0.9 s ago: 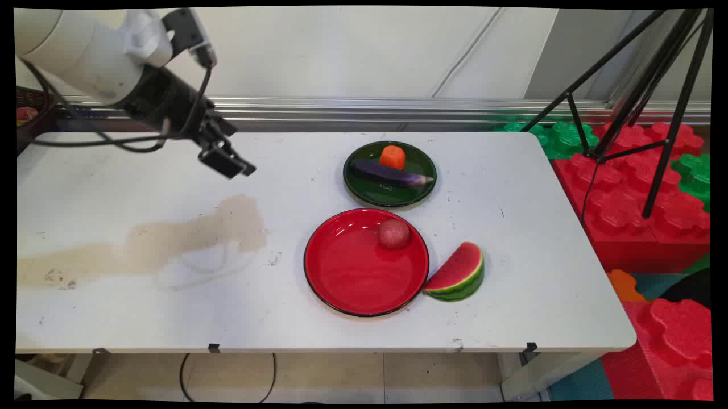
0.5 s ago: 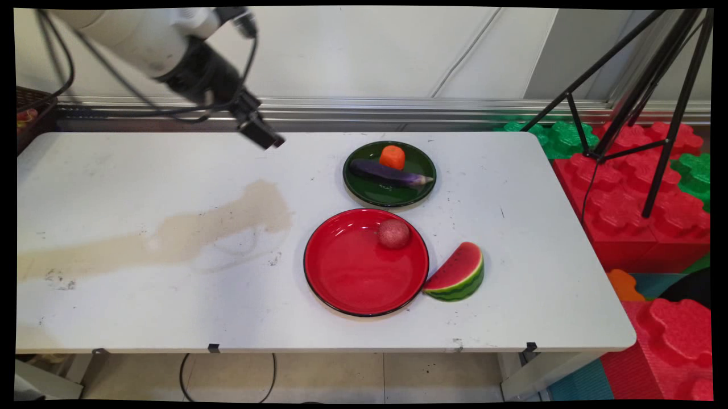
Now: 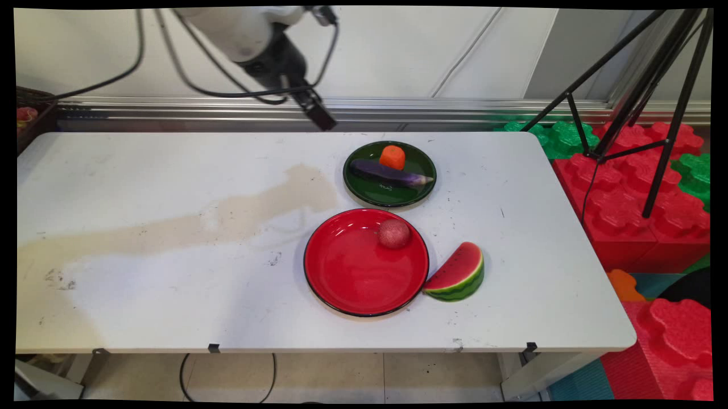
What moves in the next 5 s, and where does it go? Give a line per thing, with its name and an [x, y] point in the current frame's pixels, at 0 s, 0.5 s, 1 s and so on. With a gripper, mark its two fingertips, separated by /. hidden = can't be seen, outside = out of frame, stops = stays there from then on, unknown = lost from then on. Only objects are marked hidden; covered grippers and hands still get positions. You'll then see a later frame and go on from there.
orange fruit: [392, 158] [392, 158] [392, 158] [392, 158] [392, 158] [396, 157] [396, 142] [370, 120] [334, 130] [298, 142] [279, 155]
robot gripper: [325, 127]/[333, 124] [372, 134]/[375, 128] [392, 146]/[390, 138] [403, 160]/[395, 146] [409, 167]/[397, 151] [408, 163]/[397, 151] [409, 147]/[398, 136] [384, 123]/[377, 115] [345, 136]/[342, 126] [306, 151]/[306, 139] [286, 166]/[287, 153]

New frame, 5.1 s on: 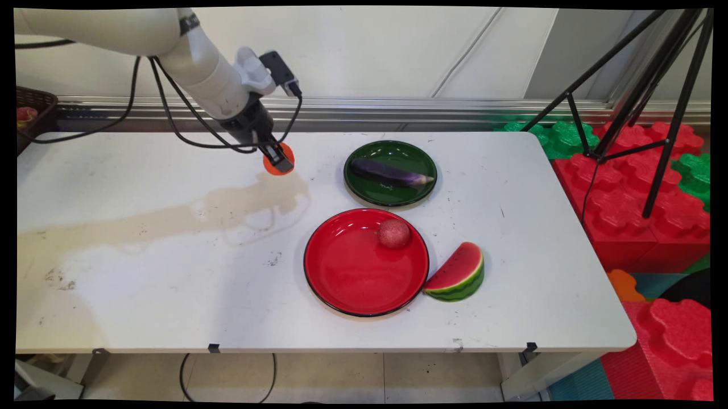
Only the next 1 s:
orange fruit: [279, 159] [279, 171] [278, 177]
robot gripper: [286, 169]/[286, 157] [285, 180]/[285, 167] [283, 186]/[282, 174]

